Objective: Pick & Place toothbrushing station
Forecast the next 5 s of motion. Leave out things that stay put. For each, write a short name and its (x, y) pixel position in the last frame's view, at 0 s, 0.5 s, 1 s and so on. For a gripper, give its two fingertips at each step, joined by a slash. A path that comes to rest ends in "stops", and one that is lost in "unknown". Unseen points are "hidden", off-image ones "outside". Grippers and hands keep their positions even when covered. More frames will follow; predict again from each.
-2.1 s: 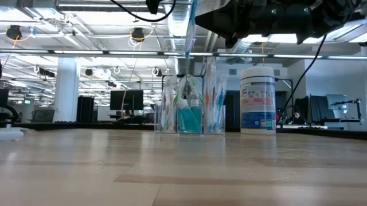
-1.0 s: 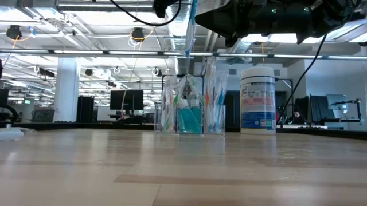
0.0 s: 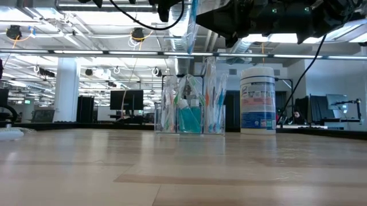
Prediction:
blue toothbrush in clear wrapper: (194, 16) (183, 25) (171, 34) (167, 48) (167, 67) (167, 86) (168, 94) (169, 96) stops
robot's left gripper: outside outside (179, 10)/(180, 9) (167, 29)/(167, 29) (169, 46)/(170, 45) (171, 67)/(171, 67) (173, 82)/(173, 82) (173, 86)/(174, 86) (172, 89)/(174, 88) (161, 78)/(164, 75) (141, 75)/(141, 71)
robot's right gripper: (195, 20)/(195, 21) (195, 23)/(195, 26) (195, 28)/(195, 35) (195, 26)/(194, 32) (195, 25)/(194, 31) (195, 25)/(194, 31) (195, 26)/(194, 31) (195, 27)/(194, 32) (195, 30)/(195, 36) stops

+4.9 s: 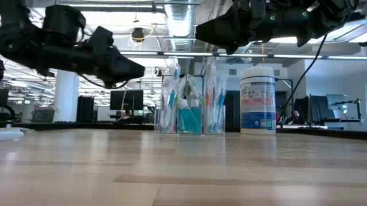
green toothbrush in clear wrapper: (3, 135) (3, 135) (3, 135) (3, 135) (3, 135) (3, 135) (3, 135) (3, 135) (2, 135) (3, 134) (18, 129)
robot's left gripper: (145, 74)/(145, 70) (125, 99)/(124, 93) (96, 110)/(93, 101) (69, 83)/(64, 70) (7, 104)/(5, 100) outside outside outside outside outside (32, 129)/(32, 129)

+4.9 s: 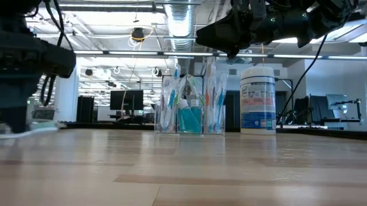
green toothbrush in clear wrapper: (10, 134) (50, 108) (114, 82) (134, 74) (154, 66) (163, 69) (169, 75) (169, 77) (162, 88) (161, 94) (161, 95)
robot's left gripper: (19, 133)/(19, 133) (89, 94)/(89, 94) (133, 59)/(133, 59) (153, 44)/(153, 44) (161, 43)/(161, 43) (170, 50)/(170, 50) (172, 58)/(172, 58) (173, 58)/(173, 58) (166, 68)/(166, 68) (161, 73)/(161, 73) (162, 82)/(162, 82)

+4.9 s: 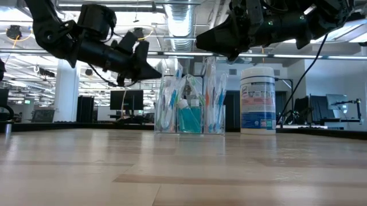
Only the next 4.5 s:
robot's left gripper: (161, 76)/(161, 76) (163, 83)/(164, 83) (162, 83)/(165, 81) (158, 72)/(160, 70) (141, 64)/(142, 60) (127, 65)/(127, 62) (123, 59)/(121, 55) stops
robot's right gripper: (196, 40)/(196, 45) (197, 43)/(196, 48) (196, 43)/(196, 48) (196, 43)/(196, 48) (197, 46)/(197, 51) (220, 33)/(218, 38) (248, 28)/(246, 30) (264, 28)/(262, 30) (278, 37)/(277, 39) (286, 50)/(285, 51)

